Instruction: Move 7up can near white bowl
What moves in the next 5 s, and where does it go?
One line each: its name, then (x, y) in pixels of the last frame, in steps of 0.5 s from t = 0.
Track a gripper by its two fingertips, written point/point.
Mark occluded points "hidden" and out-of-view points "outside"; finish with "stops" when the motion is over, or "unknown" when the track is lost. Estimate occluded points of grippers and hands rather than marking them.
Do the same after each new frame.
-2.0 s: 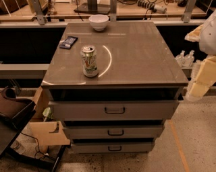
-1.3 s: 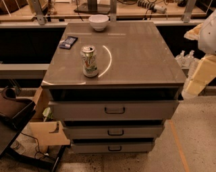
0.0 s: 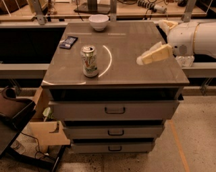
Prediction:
7up can: (89, 61) (89, 61) (89, 61) (89, 61) (89, 61) (89, 61) (89, 61) (88, 62) (87, 63) (88, 55) (90, 38)
robot gripper: (138, 61)/(160, 23) (132, 63)/(153, 25) (120, 67)/(138, 31) (108, 70)/(125, 35) (97, 72)/(112, 39) (87, 72)/(100, 43) (82, 67)/(92, 49) (81, 66)/(89, 51) (80, 67)/(87, 52) (81, 57)/(88, 44) (83, 40)/(90, 28)

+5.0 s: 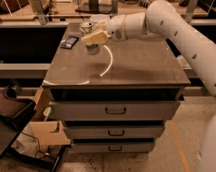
7up can: (90, 38) (95, 30) (106, 14) (116, 10) (123, 10) (121, 11) (118, 14) (118, 18) (116, 21) (115, 22) (114, 23)
robot gripper: (83, 40)/(90, 28) (88, 29)/(95, 20) (99, 12)/(106, 5) (109, 7)/(116, 2) (115, 8)/(124, 2) (113, 9)/(122, 4) (110, 12)/(120, 7) (110, 16)/(120, 11) (109, 20)/(118, 15) (108, 21)/(117, 16) (107, 21)/(116, 16)

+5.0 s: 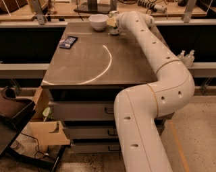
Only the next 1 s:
robot gripper: (107, 21)/(116, 16) (107, 22)/(122, 15) (101, 25)/(125, 14)

